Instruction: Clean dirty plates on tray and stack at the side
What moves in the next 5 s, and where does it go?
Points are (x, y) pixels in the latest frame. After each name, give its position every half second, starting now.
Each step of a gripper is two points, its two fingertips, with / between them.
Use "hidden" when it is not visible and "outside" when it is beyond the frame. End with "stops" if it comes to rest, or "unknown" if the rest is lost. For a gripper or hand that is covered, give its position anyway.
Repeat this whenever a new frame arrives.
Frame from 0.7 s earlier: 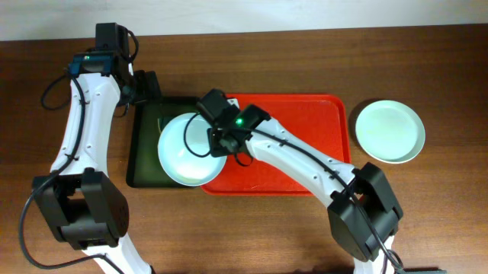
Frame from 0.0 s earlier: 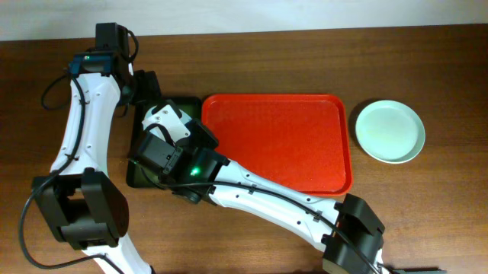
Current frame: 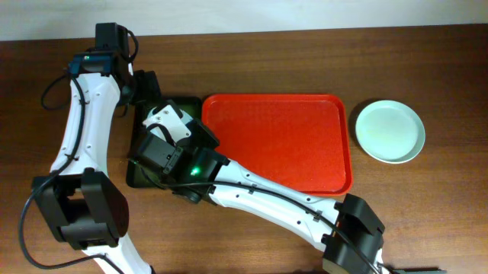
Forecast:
light blue plate: (175, 133) (176, 131) (177, 129) (234, 116) (331, 113) (390, 128) stops
robot's right gripper: (194, 123)/(194, 123) (188, 109)/(188, 108) (184, 109)/(184, 109) (237, 117)/(237, 117) (398, 123)/(398, 123) (432, 140)/(434, 142) (411, 141)/(439, 163) (321, 140)/(354, 138) (309, 138)/(341, 133) (347, 158)/(399, 132) (376, 193)/(437, 180)

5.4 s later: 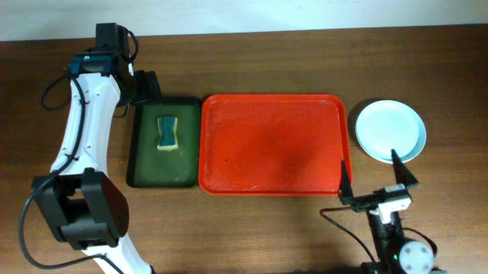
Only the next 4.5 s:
robot's left gripper: (115, 104)/(153, 94) (115, 104)/(153, 94) (115, 104)/(153, 94) (122, 98)/(162, 89) (74, 143)/(131, 131) (97, 200)/(144, 193) (117, 176)/(158, 171) (119, 180)/(161, 176) stops
robot's right gripper: (343, 159)/(390, 149) (337, 168)/(378, 160) stops

